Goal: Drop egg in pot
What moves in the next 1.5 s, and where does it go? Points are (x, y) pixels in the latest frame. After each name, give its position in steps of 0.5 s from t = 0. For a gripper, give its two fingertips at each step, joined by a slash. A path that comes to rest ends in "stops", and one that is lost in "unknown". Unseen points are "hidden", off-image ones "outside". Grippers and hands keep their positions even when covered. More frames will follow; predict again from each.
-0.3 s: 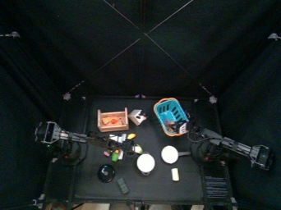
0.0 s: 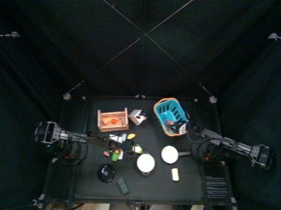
left gripper: (131, 147)/(130, 152) (136, 159)/(134, 164) (139, 160)/(137, 165) (142, 160)/(140, 165)

